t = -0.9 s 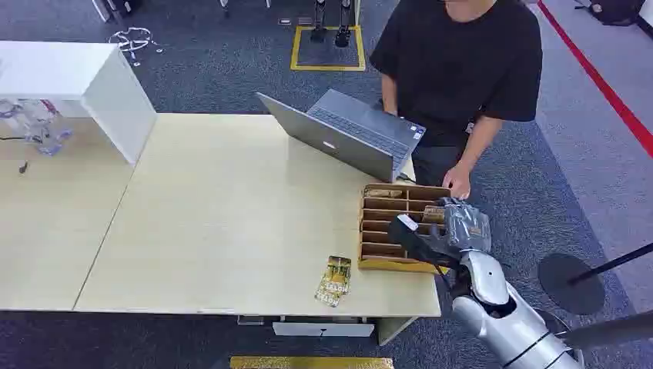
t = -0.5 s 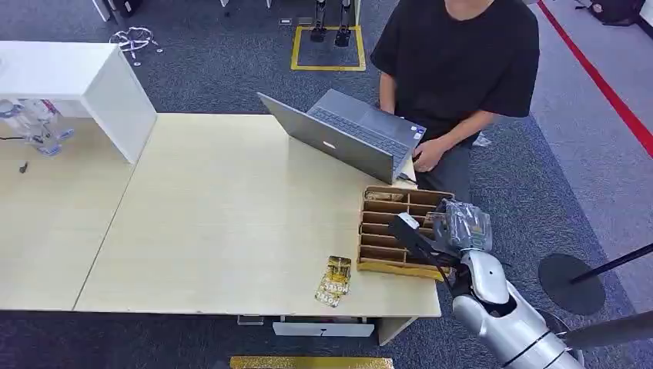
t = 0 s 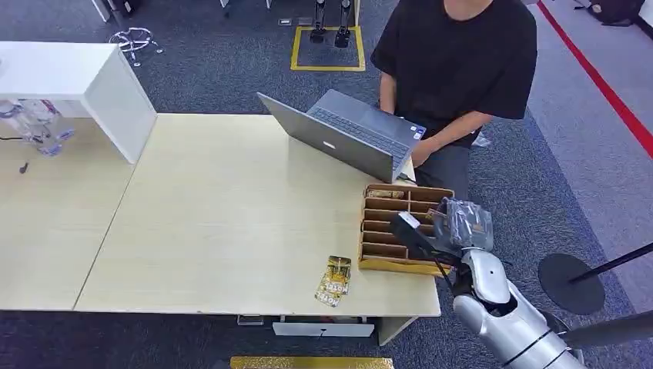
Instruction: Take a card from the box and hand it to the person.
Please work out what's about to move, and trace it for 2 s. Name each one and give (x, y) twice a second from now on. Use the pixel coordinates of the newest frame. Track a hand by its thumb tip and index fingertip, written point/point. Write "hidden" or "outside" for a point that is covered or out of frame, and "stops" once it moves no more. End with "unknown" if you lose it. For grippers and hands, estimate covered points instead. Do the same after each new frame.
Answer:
small card: (438, 216) (442, 199) (447, 181) (448, 161) (457, 158)
robot hand: (437, 220)/(442, 209) (441, 203)/(445, 191) (446, 186)/(449, 172) (447, 165)/(452, 152) (457, 161)/(461, 147)
human hand on the right: (411, 155)/(411, 167) (411, 153)/(412, 165) (411, 152)/(412, 163) (470, 124)/(464, 140) (470, 134)/(463, 149)

